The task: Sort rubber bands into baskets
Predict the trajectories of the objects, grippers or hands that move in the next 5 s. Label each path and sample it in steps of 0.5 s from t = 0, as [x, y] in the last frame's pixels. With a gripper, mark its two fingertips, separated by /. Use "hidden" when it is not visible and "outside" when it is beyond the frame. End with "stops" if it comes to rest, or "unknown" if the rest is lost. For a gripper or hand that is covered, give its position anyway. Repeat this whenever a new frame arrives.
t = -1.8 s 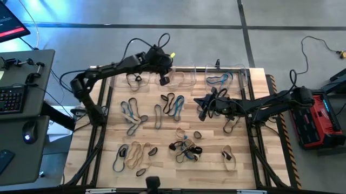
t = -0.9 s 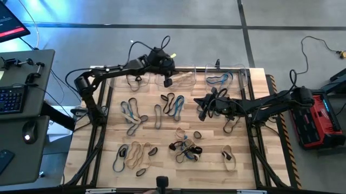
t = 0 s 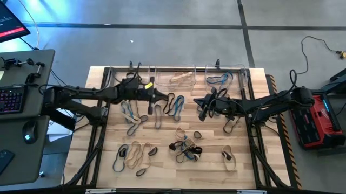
robot's left gripper: [169, 97]/[169, 97] [169, 110]/[169, 110] [168, 121]/[168, 121] [167, 124]/[167, 124] [165, 127]/[165, 127] [165, 128]/[165, 128] [166, 121]/[166, 121] [167, 115]/[167, 115] [167, 117]/[167, 117] [167, 118]/[167, 118] [167, 109]/[167, 109]
robot's right gripper: [194, 100]/[194, 100] [193, 101]/[193, 101] [188, 101]/[188, 101] [188, 101]/[188, 101] [187, 104]/[187, 104] [184, 112]/[185, 111] [185, 116]/[186, 111] [186, 111]/[186, 110] stops

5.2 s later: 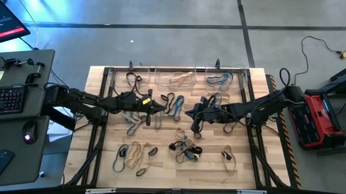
small black rubber band: [178, 144] [178, 144] [178, 144] [178, 144] [178, 144] hidden hidden hidden [164, 122] [163, 121] [163, 116]
robot's left gripper: [167, 108]/[167, 108] [165, 118]/[165, 118] [165, 119]/[165, 119] [165, 119]/[165, 119] [165, 120]/[165, 120] [165, 119]/[165, 119] [165, 121]/[164, 125] [164, 118]/[163, 125] [163, 121]/[163, 127] [163, 123]/[163, 124] [163, 119]/[163, 119]
robot's right gripper: [185, 113]/[185, 113] [184, 122]/[184, 121] [177, 137]/[178, 132] [174, 142]/[175, 137] [181, 146]/[180, 140] [180, 142]/[180, 142] [177, 127]/[177, 127] [171, 121]/[171, 121] [168, 121]/[168, 121] [167, 121]/[167, 121] [171, 116]/[172, 112]

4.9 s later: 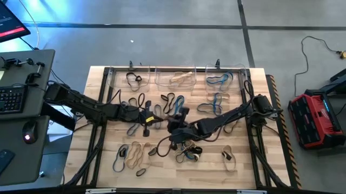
small black rubber band: [164, 120] [156, 98] hidden hidden hidden hidden hidden hidden hidden [134, 84] [134, 84]
gray-blue rubber band: [158, 116] [158, 116] [158, 116] [158, 116] [158, 116] [158, 116] [158, 116] [159, 115] [160, 114] [161, 112] [177, 108]
robot's left gripper: [163, 120]/[163, 120] [156, 101]/[156, 101] [136, 80]/[136, 80] [131, 78]/[131, 78] [132, 79]/[132, 79] [134, 75]/[137, 77] [139, 78]/[141, 80] [144, 85]/[145, 89] [147, 93]/[148, 97] [148, 99]/[148, 101] [148, 100]/[149, 101]
robot's right gripper: [169, 118]/[170, 115] [175, 111]/[176, 109] [174, 112]/[174, 112] [174, 112]/[174, 112] [174, 113]/[174, 113] [167, 120]/[167, 120] [160, 126]/[160, 124] [158, 129]/[158, 125] [158, 127]/[158, 127] [160, 116]/[160, 116] [184, 94]/[184, 94]

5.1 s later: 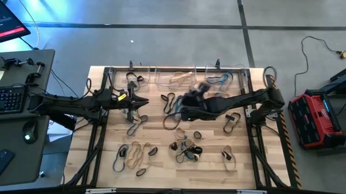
gray-blue rubber band: [181, 107] [212, 82] hidden hidden [218, 79] [219, 80] [219, 81] stops
robot's left gripper: [149, 100]/[149, 102] [149, 100]/[149, 102] [149, 100]/[149, 102] [149, 100]/[149, 101] [149, 100]/[149, 101] [149, 100]/[149, 101] [150, 100]/[150, 101] [157, 105]/[157, 106] [164, 114]/[164, 114] [168, 127]/[168, 127] [174, 137]/[172, 140]
robot's right gripper: [192, 89]/[192, 89] [221, 73]/[221, 73] [230, 71]/[230, 71] [226, 69]/[226, 69] [230, 65]/[230, 65] [225, 70]/[225, 70] [214, 75]/[216, 75] [211, 72]/[214, 71] [208, 82]/[208, 82] [204, 97]/[204, 97] [202, 100]/[202, 100]

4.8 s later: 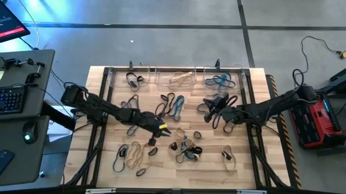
small black rubber band: [174, 146] [174, 146] [174, 146] [171, 137] [161, 117] [146, 93] [140, 86] [135, 80] hidden hidden [135, 80]
robot's left gripper: [172, 134]/[171, 137] [175, 141]/[173, 145] [174, 143]/[173, 146] [175, 139]/[175, 139] [163, 111]/[163, 111] [139, 79]/[139, 79] [132, 73]/[132, 73] [132, 74]/[132, 74] [131, 70]/[133, 72] [143, 73]/[144, 74] [152, 87]/[153, 89]
robot's right gripper: [203, 100]/[203, 100] [202, 100]/[202, 100] [202, 100]/[202, 100] [202, 100]/[202, 100] [202, 100]/[202, 100] [202, 100]/[202, 100] [202, 100]/[202, 100] [202, 100]/[202, 100] [202, 100]/[202, 100] [200, 105]/[200, 105] [197, 115]/[198, 111]

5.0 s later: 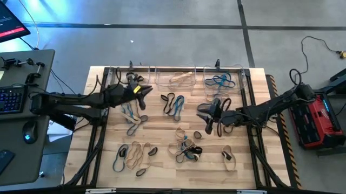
small black rubber band: [197, 135] [197, 135] [196, 133] [194, 131] [190, 128] [180, 124] [180, 125] stops
robot's left gripper: [152, 87]/[153, 89] [155, 100]/[155, 101] [155, 102]/[155, 103] [155, 102]/[156, 104] [161, 113]/[161, 115] [170, 118]/[170, 124] [177, 122]/[176, 130] [180, 127]/[179, 131] [179, 130]/[179, 130] [179, 128]/[178, 133] [179, 127]/[179, 130]
robot's right gripper: [197, 115]/[198, 111] [195, 130]/[197, 123] [197, 139]/[199, 133] [198, 137]/[199, 135] [191, 129]/[191, 129] [183, 125]/[183, 125] stops

